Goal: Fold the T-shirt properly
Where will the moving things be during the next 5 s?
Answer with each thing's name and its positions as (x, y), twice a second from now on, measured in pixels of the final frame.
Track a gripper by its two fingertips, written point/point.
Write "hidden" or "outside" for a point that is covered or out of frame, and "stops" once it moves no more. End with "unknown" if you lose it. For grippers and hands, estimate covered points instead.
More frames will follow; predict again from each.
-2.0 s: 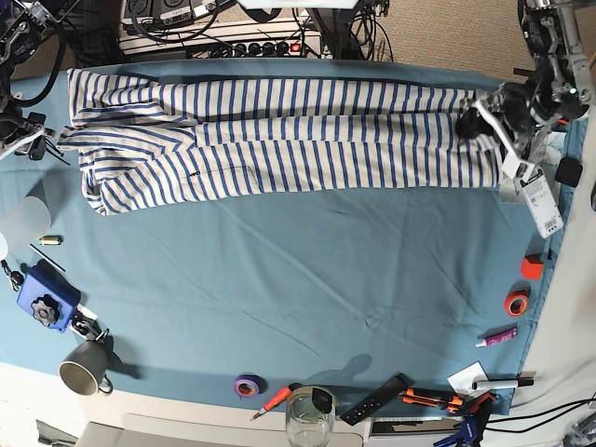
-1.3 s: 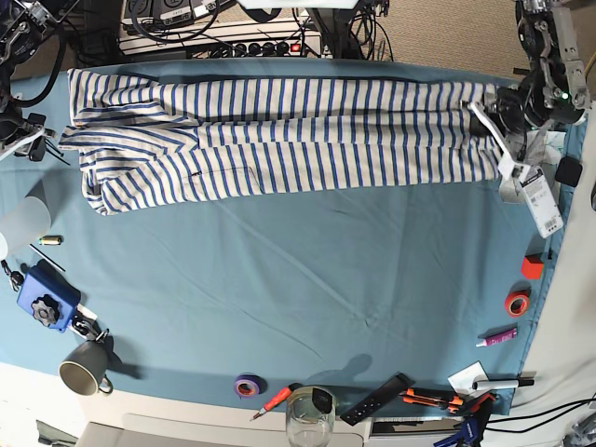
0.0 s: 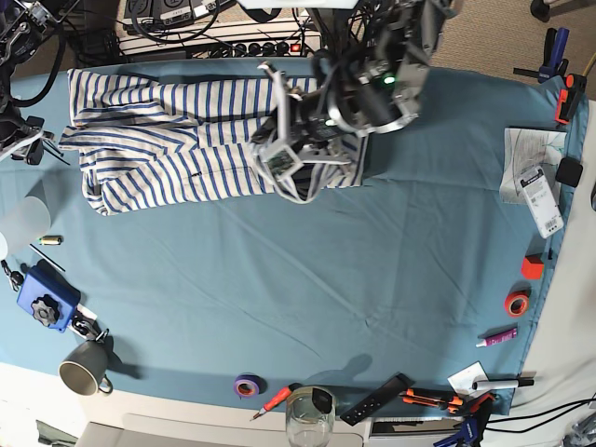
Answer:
blue and white striped T-shirt: (214, 139) (207, 139) (203, 139) stops
robot's left gripper: (254, 144)/(251, 141) (220, 152)/(217, 149) (204, 151)/(201, 146) (181, 148)/(173, 134) (283, 191)/(282, 190) (262, 155)/(261, 154) (256, 138)/(256, 137) (218, 133)/(218, 132) (226, 166)/(225, 166) (224, 126)/(223, 125) (194, 90)/(194, 89)
robot's right gripper: (43, 151)/(30, 148) (43, 151)/(30, 148) (43, 152)/(30, 149) (38, 154)/(25, 151) (37, 157)/(24, 153) stops

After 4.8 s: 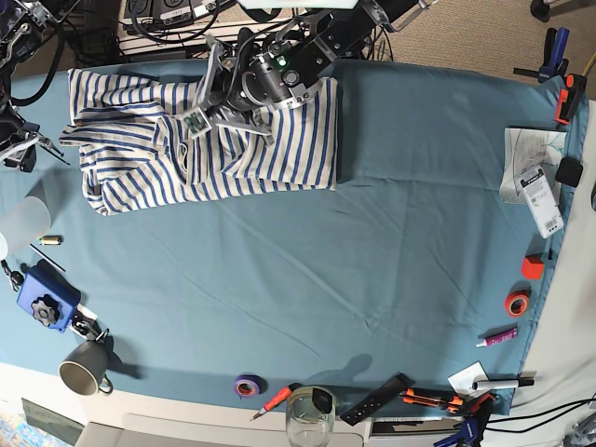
blue and white striped T-shirt: (201, 139) (201, 139) (201, 139) (201, 139) (202, 139) (208, 139) (197, 145) (200, 150) (208, 151) (221, 145) (236, 140)
robot's left gripper: (200, 104)/(200, 103) (178, 114)/(178, 113) (290, 168)/(290, 168) (299, 146)/(299, 145) (296, 143)/(295, 142) (296, 143)/(295, 142) (295, 143)/(295, 143) (297, 140)/(297, 139) (332, 130)/(332, 130) (407, 142)/(406, 142) (484, 147)/(483, 147)
robot's right gripper: (36, 159)/(23, 156) (35, 162)/(22, 159) (41, 156)/(29, 152) (59, 153)/(39, 150) (97, 136)/(82, 130) (113, 137)/(110, 135) (92, 165)/(89, 163) (84, 207)/(82, 206) (95, 201)/(92, 202) (166, 155)/(163, 159) (248, 127)/(246, 132)

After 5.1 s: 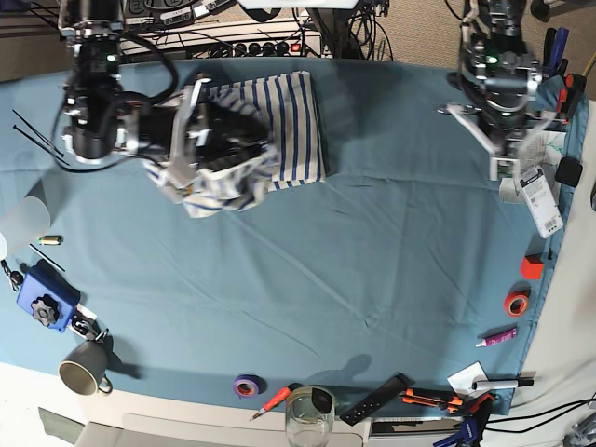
robot's left gripper: (501, 150)/(500, 150) (508, 148)/(507, 148) (507, 149)/(507, 149) (383, 150)/(382, 149) (274, 117)/(273, 117) (250, 137)/(237, 116) (227, 125)/(214, 105) (233, 114)/(233, 113) (255, 87)/(254, 86) (284, 63)/(284, 62) (290, 67)/(278, 52)
robot's right gripper: (267, 122)/(265, 127) (288, 107)/(286, 112) (315, 120)/(312, 134) (156, 218)/(145, 223) (127, 179)/(116, 181) (121, 162)/(109, 164) (116, 161)/(104, 163) (115, 165)/(104, 167) (114, 175)/(103, 177) stops

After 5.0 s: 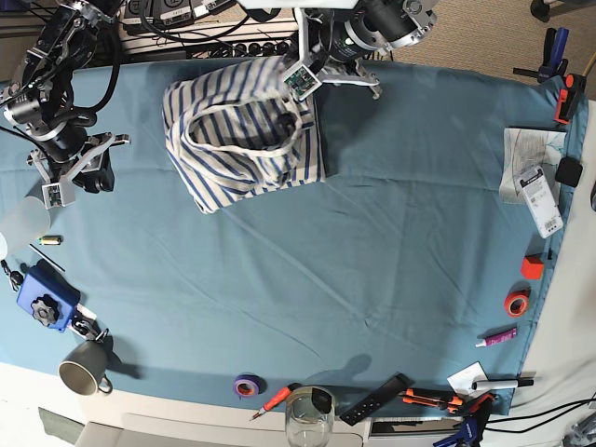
blue and white striped T-shirt: (245, 129) (245, 129) (245, 129) (246, 129) (247, 130) (252, 136) (258, 141) (254, 138) stops
robot's left gripper: (290, 67)/(278, 52) (307, 102)/(288, 81) (280, 154)/(260, 133) (294, 174)/(275, 155) (310, 170)/(308, 169) (350, 190)/(348, 189) (363, 199)/(345, 188) (352, 180)/(331, 168) (392, 185)/(371, 176) (395, 178)/(374, 169) (407, 151)/(391, 143)
robot's right gripper: (114, 178)/(102, 180) (114, 178)/(102, 179) (115, 178)/(103, 180) (115, 177)/(103, 179) (115, 177)/(103, 179) (115, 177)/(103, 179) (138, 185)/(127, 188) (208, 164)/(199, 171) (211, 164)/(202, 171) (227, 166)/(220, 170) (217, 183)/(208, 189)

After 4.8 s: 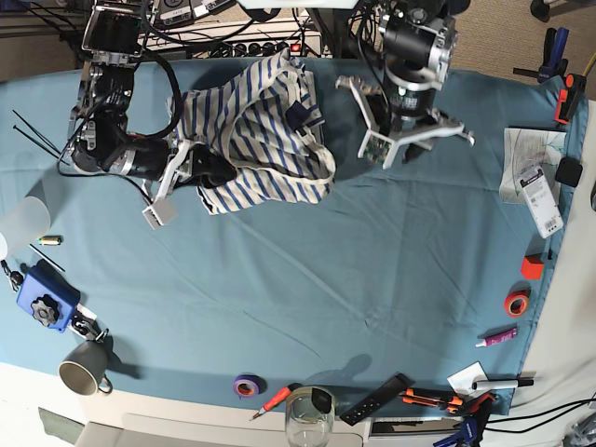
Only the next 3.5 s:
robot's left gripper: (400, 162)/(380, 153) (455, 155)/(454, 154) (496, 95)/(495, 95) (496, 22)/(495, 22) outside outside outside (420, 32)/(419, 32)
robot's right gripper: (231, 167)/(224, 172) (171, 164)/(161, 169) (162, 97)/(151, 103) (148, 27)/(147, 27) outside outside outside (216, 20)/(216, 20)

